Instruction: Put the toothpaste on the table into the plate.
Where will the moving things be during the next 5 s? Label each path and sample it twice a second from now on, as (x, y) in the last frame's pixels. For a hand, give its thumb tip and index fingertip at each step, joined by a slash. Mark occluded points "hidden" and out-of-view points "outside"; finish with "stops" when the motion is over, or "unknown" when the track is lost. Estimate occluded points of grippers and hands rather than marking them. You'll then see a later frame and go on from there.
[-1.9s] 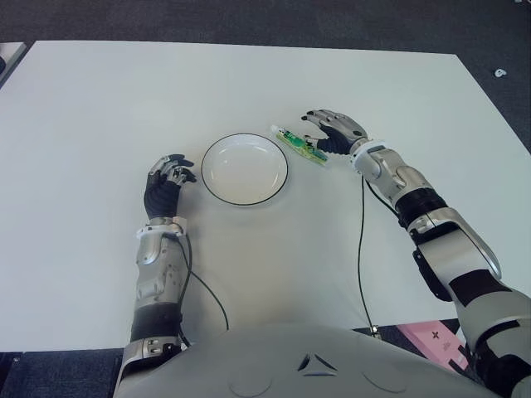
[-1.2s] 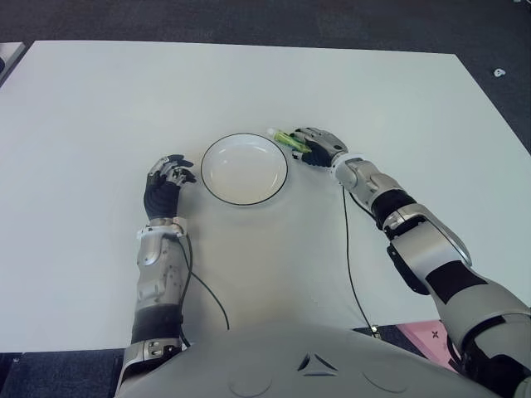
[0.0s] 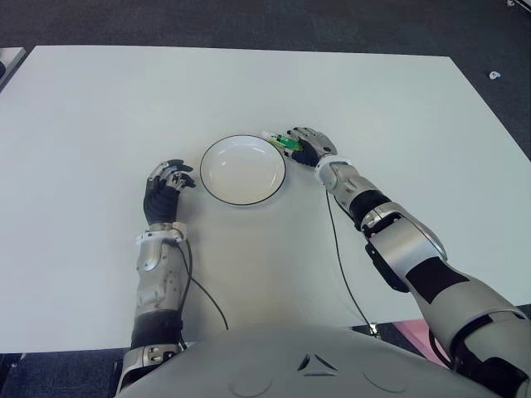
green toothpaste tube: (290, 144) (304, 143) (310, 153) (310, 159) (310, 161) (311, 162) (311, 163) (311, 163) (312, 161) (311, 157) (310, 154)
right robot hand: (285, 153)/(287, 133) (298, 145)/(293, 131) (304, 146)/(300, 138) (303, 142)/(299, 134) (303, 136)/(300, 124) (303, 128)/(301, 111) (304, 120)/(302, 99) (296, 144)/(302, 128) (298, 151)/(303, 135) (297, 150)/(302, 134) (294, 150)/(300, 133)

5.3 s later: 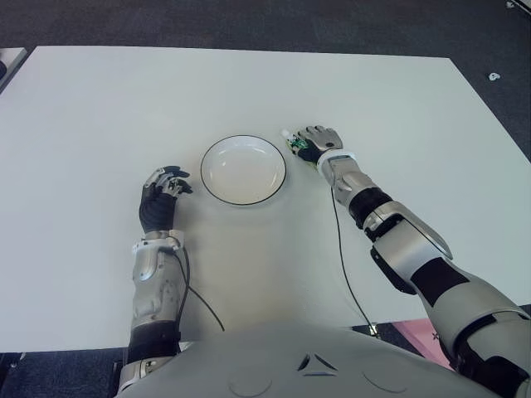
green toothpaste tube: (309, 153) (307, 153) (303, 157) (302, 160) (300, 162) (300, 163) (300, 162) (302, 160) (308, 157) (313, 156) (316, 154)
right robot hand: (293, 151)/(297, 134) (292, 152)/(297, 134) (288, 159)/(294, 139) (287, 162)/(290, 140) (286, 165)/(287, 143) (287, 167)/(286, 144) (287, 166)/(287, 142) (288, 163)/(287, 143) (291, 157)/(288, 144) (296, 153)/(293, 142) (300, 150)/(296, 140)

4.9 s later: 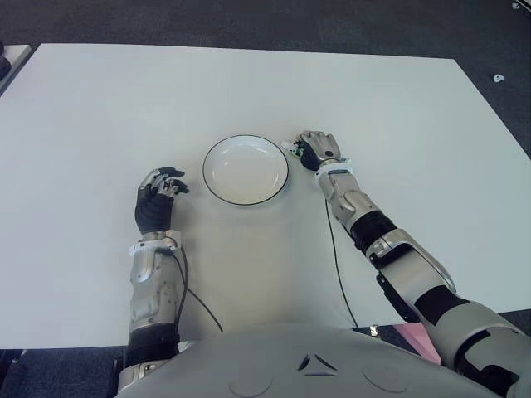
green toothpaste tube: (315, 154) (318, 154) (321, 155) (327, 147) (321, 134) (305, 131) (289, 136) (253, 156) (250, 167) stops
right robot hand: (300, 150)/(295, 140) (303, 150)/(298, 140) (306, 151)/(301, 141) (312, 139)/(308, 130) (307, 124)/(302, 112) (290, 120)/(282, 107) (271, 124)/(261, 110) (236, 152)/(225, 138) (234, 164)/(227, 155) (232, 172)/(226, 159) (223, 168)/(216, 143)

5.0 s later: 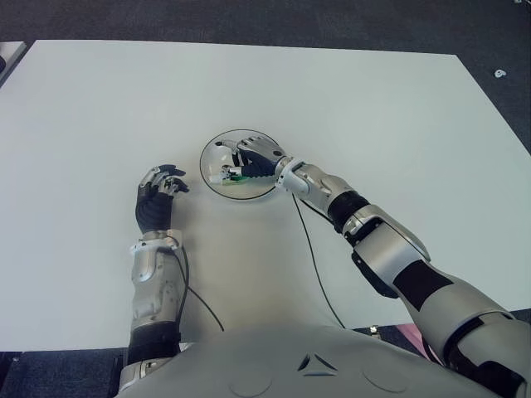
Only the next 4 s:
right robot hand: (223, 168)/(216, 143) (224, 167)/(217, 143) (234, 165)/(229, 137) (252, 182)/(258, 126) (273, 180)/(279, 140) (288, 177)/(300, 148) (299, 169)/(308, 151) (315, 165)/(316, 154) (330, 162)/(324, 157)

